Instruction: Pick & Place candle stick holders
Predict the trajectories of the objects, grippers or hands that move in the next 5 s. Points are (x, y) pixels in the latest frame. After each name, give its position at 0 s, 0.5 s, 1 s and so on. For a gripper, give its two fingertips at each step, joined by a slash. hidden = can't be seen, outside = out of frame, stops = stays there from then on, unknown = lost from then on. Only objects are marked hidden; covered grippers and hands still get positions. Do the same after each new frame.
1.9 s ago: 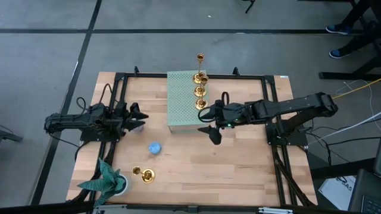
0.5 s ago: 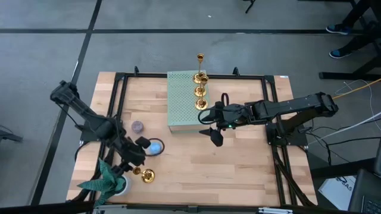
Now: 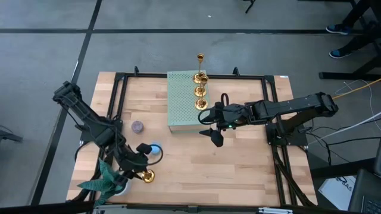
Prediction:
gold candlestick holder: (144, 174) (145, 178) (164, 150) (181, 139) (187, 135) (185, 134) (184, 134) (184, 133) (182, 132) stops
robot's left gripper: (147, 173)/(143, 179) (151, 170)/(149, 174) (170, 139)/(170, 143) (190, 129)/(190, 133) (196, 125)/(196, 129) (198, 123)/(199, 128) (198, 122)/(199, 126) (199, 119)/(200, 124) (200, 117)/(201, 123) stops
robot's right gripper: (200, 133)/(202, 122) (200, 133)/(202, 122) (197, 132)/(198, 121) (189, 134)/(189, 121) (185, 137)/(185, 126) (185, 132)/(185, 130) (184, 134)/(184, 129) (183, 130)/(183, 122) (183, 127)/(183, 126) (183, 129)/(182, 124) (181, 127)/(181, 119)

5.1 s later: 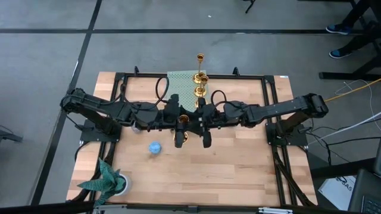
gold candlestick holder: (182, 130) (182, 134) (192, 127) (201, 119) (203, 110) (202, 107) stops
robot's left gripper: (201, 116)/(202, 121) (200, 115)/(201, 121) (180, 107)/(181, 117) (175, 117)/(177, 126) (174, 126)/(176, 134) stops
robot's right gripper: (181, 127)/(181, 119) (181, 125)/(181, 125) (190, 126)/(189, 125) (201, 114)/(201, 113) (200, 105)/(201, 105) (201, 99)/(201, 99) (204, 99)/(204, 98) (203, 99)/(204, 97) (203, 100)/(204, 96) (209, 107)/(212, 99) (233, 110)/(239, 105)

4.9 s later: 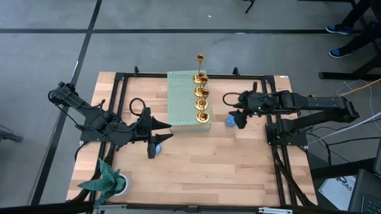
pink candle tin: hidden hidden hidden (244, 111) (244, 116) (242, 129) (239, 153) (236, 167) (236, 170) stops
robot's right gripper: (228, 113)/(232, 106) (240, 105)/(247, 102) (240, 106)/(245, 105) (242, 102)/(248, 102) (239, 110)/(245, 110) (237, 123)/(243, 122) (234, 139)/(240, 137) (225, 161)/(228, 158) (224, 148)/(225, 146) (240, 131)/(240, 131) (236, 112)/(236, 112)

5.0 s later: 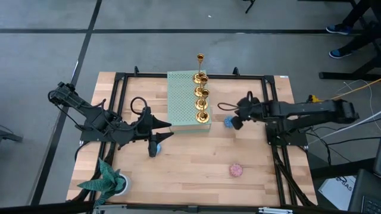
blue patterned candle tin: (230, 121) (230, 121) (228, 123) (225, 126) (224, 128) (220, 132) (216, 141) (210, 153) (210, 157) stops
robot's left gripper: (172, 125)/(174, 133) (172, 125)/(174, 133) (172, 125)/(174, 133) (172, 125)/(174, 133) (172, 125)/(174, 133) (172, 125)/(174, 133) (172, 125)/(174, 133) (172, 125)/(174, 133) (172, 126)/(174, 134) (171, 141)/(170, 149) (160, 144)/(160, 151)
robot's right gripper: (236, 112)/(236, 112) (231, 113)/(231, 113) (229, 119)/(229, 119) (227, 119)/(227, 119) (228, 121)/(228, 121) (222, 125)/(222, 125) (219, 133)/(219, 133) (210, 145)/(210, 145) (209, 161)/(209, 161) (219, 168)/(218, 168) (235, 154)/(235, 154)

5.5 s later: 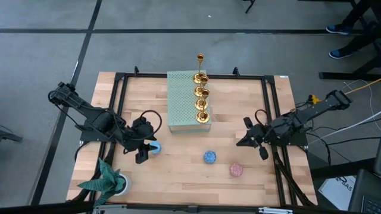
purple candle tin: hidden hidden hidden hidden hidden hidden hidden (138, 127) (138, 126) (139, 121) (146, 103)
robot's left gripper: (157, 140)/(158, 147) (154, 136)/(156, 144) (149, 129)/(152, 136) (139, 125)/(144, 130) (133, 128)/(139, 136) (133, 124)/(141, 134) (132, 122)/(140, 131) (134, 122)/(143, 130) (135, 123)/(142, 129) (137, 120)/(144, 126) (141, 99)/(150, 106)
robot's right gripper: (237, 146)/(236, 146) (241, 135)/(241, 134) (240, 129)/(240, 128) stops

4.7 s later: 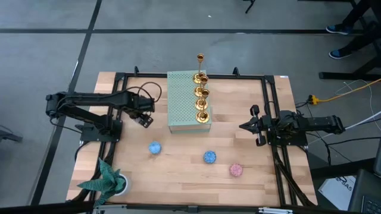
purple candle tin: (140, 118) (151, 93) (171, 77) (173, 80) stops
robot's left gripper: (136, 113)/(144, 119) (147, 89)/(156, 95) (168, 73)/(175, 81) (173, 75)/(178, 83) (171, 75)/(177, 84) (170, 70)/(177, 80) (170, 72)/(178, 83) (171, 97)/(176, 112) (165, 128)/(166, 144) (158, 139)/(158, 154) (158, 143)/(157, 157)

